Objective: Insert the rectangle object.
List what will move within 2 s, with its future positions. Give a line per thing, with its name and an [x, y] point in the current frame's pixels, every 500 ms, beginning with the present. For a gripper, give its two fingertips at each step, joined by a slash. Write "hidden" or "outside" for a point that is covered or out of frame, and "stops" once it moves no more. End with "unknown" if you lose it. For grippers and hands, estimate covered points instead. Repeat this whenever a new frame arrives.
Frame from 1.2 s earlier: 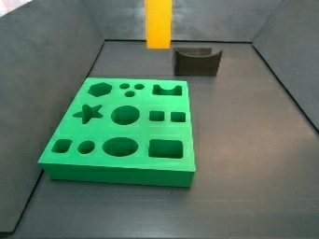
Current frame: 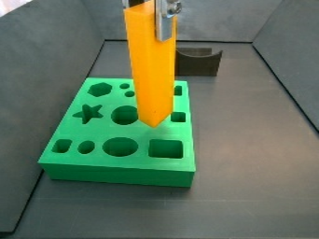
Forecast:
orange rectangular block: [152, 64] [158, 65] [164, 66] [162, 72] [162, 86]
robot gripper: [165, 40]/[140, 29] [165, 44]/[148, 31] [164, 47]/[156, 33] [158, 56]/[158, 41] [158, 73]/[161, 57]

